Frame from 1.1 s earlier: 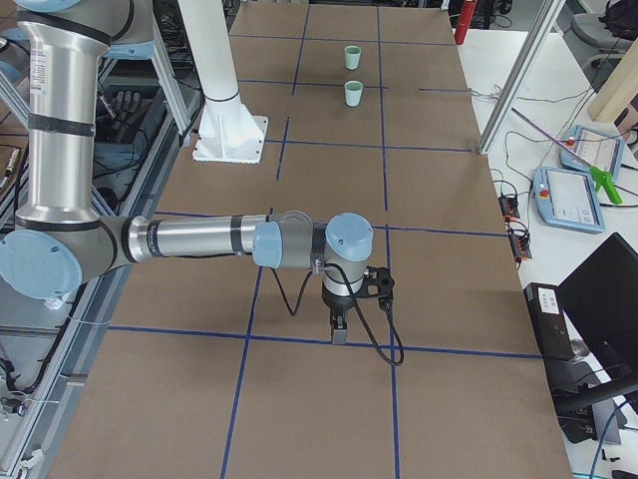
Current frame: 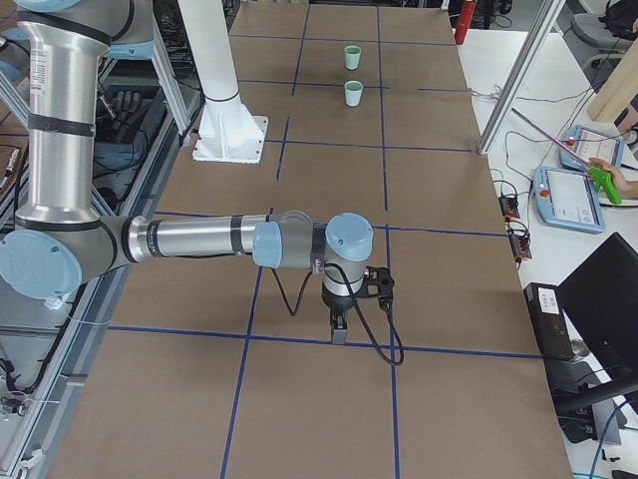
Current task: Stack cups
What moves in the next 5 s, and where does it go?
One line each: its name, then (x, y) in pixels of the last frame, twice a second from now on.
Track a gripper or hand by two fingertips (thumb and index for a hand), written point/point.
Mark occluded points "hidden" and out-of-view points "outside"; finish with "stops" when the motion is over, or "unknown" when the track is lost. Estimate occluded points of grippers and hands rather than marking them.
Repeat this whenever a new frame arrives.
pale green cup: (352, 57) (352, 57) (352, 57) (352, 57) (352, 57) (352, 57) (353, 56) (357, 54) (356, 65) (355, 74) (354, 76)
right gripper: outside outside (362, 12)/(360, 5) (357, 34)/(356, 27) (354, 43)/(353, 37) (352, 48)/(351, 43) (352, 49)/(351, 46) (355, 47)/(354, 44) (353, 58)/(352, 55) (352, 67)/(351, 64) (351, 69)/(350, 66)
human hand: (597, 174)/(589, 160) (597, 171)/(587, 168) (597, 169)/(584, 176) stops

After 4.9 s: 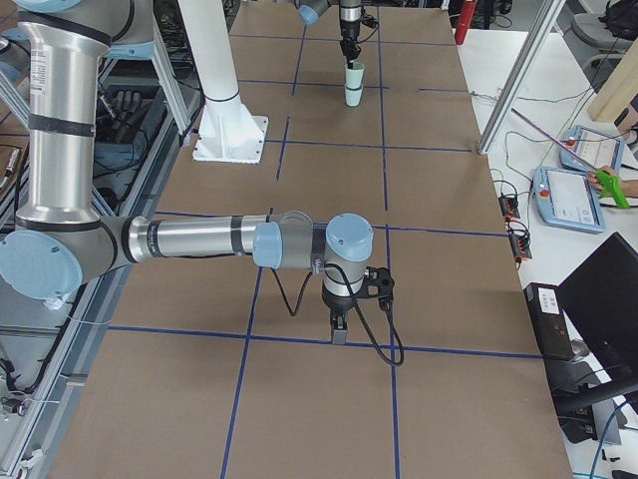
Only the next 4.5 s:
pale green cup: (354, 76) (354, 76) (354, 78) (353, 85) stops
right gripper: (351, 69)/(350, 66) (351, 69)/(349, 66) (353, 66)/(350, 62) (359, 58)/(353, 51) (363, 54)/(355, 46) outside outside outside outside outside

